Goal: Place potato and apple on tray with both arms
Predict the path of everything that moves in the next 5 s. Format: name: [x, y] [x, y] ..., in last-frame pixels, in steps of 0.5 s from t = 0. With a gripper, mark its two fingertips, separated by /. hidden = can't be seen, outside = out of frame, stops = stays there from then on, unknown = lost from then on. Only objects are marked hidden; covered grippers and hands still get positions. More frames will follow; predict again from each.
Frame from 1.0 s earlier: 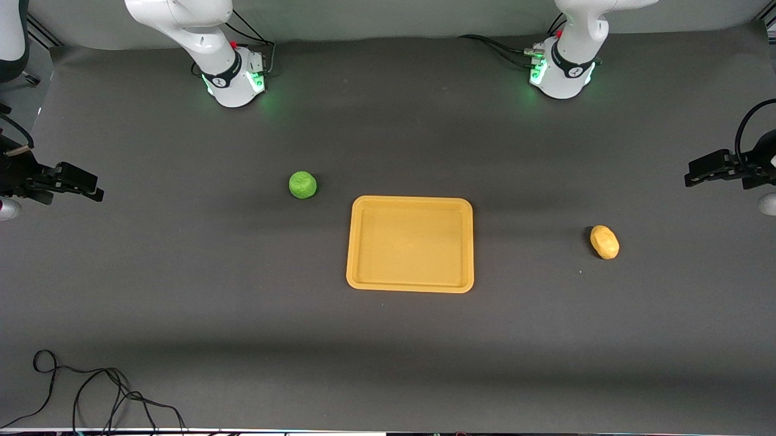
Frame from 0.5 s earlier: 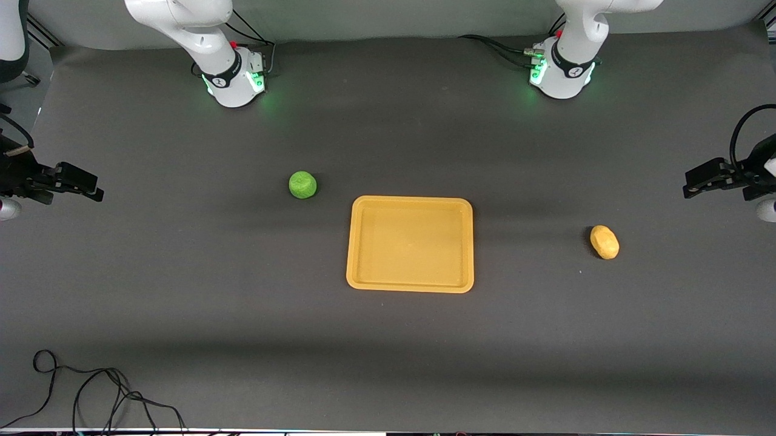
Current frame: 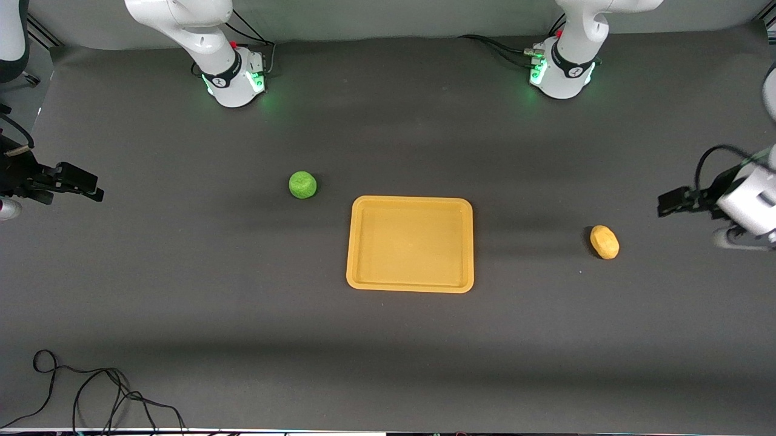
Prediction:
green apple: [303, 184] [303, 184] [303, 184] [303, 184] [303, 184] [303, 184] [303, 184] [303, 184] [303, 184] [298, 183] [285, 181]
yellow potato: [604, 242] [604, 242] [604, 242] [598, 242] [592, 242] hidden hidden hidden hidden [452, 242] [452, 242]
robot's left gripper: [661, 212]/[711, 214] [624, 239]/[660, 241] [598, 248]/[632, 247] [590, 243]/[619, 240] [594, 243]/[613, 241] [501, 232]/[524, 233] [449, 237]/[469, 237] [442, 238]/[463, 238] [438, 247]/[471, 246] [552, 233]/[593, 230] [607, 201]/[652, 202]
robot's right gripper: [53, 199]/[100, 197] [58, 200]/[105, 198] [68, 201]/[113, 198] [142, 195]/[186, 193] [207, 162]/[250, 160] [255, 124]/[296, 121] [257, 144]/[293, 143] [276, 173]/[307, 172] [286, 189]/[315, 188] [292, 193]/[314, 192] [276, 186]/[302, 187]

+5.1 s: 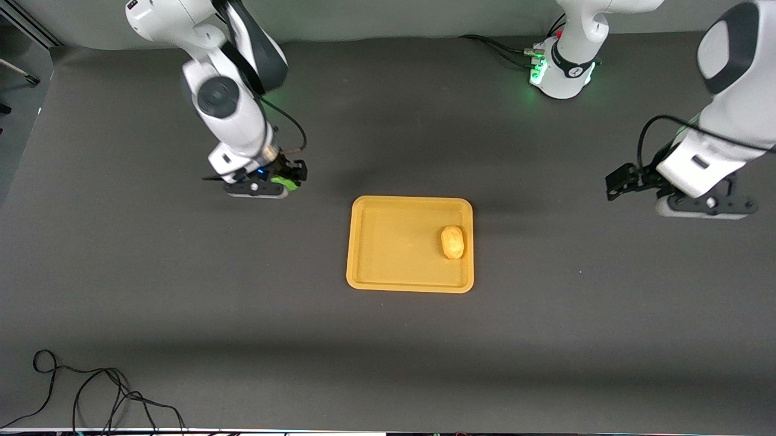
green apple: [284, 180] [284, 176] [357, 199] [404, 221] [404, 230] [404, 240] [404, 247] stops
robot's left gripper: [611, 196]/[657, 198] [656, 194]/[703, 195] [652, 192]/[699, 194] [657, 194]/[705, 197] [657, 194]/[706, 198] [656, 195]/[705, 198] [656, 195]/[704, 199] [655, 196]/[703, 201] [657, 199]/[705, 204] stops
robot's right gripper: [271, 182]/[297, 183] [263, 181]/[295, 182] [350, 201]/[382, 203] [391, 225]/[419, 226] [389, 249]/[414, 250] [388, 250]/[413, 252] [383, 238]/[418, 242] [313, 190]/[357, 196] [175, 185]/[223, 187] [69, 187]/[115, 187] [56, 189]/[101, 188]

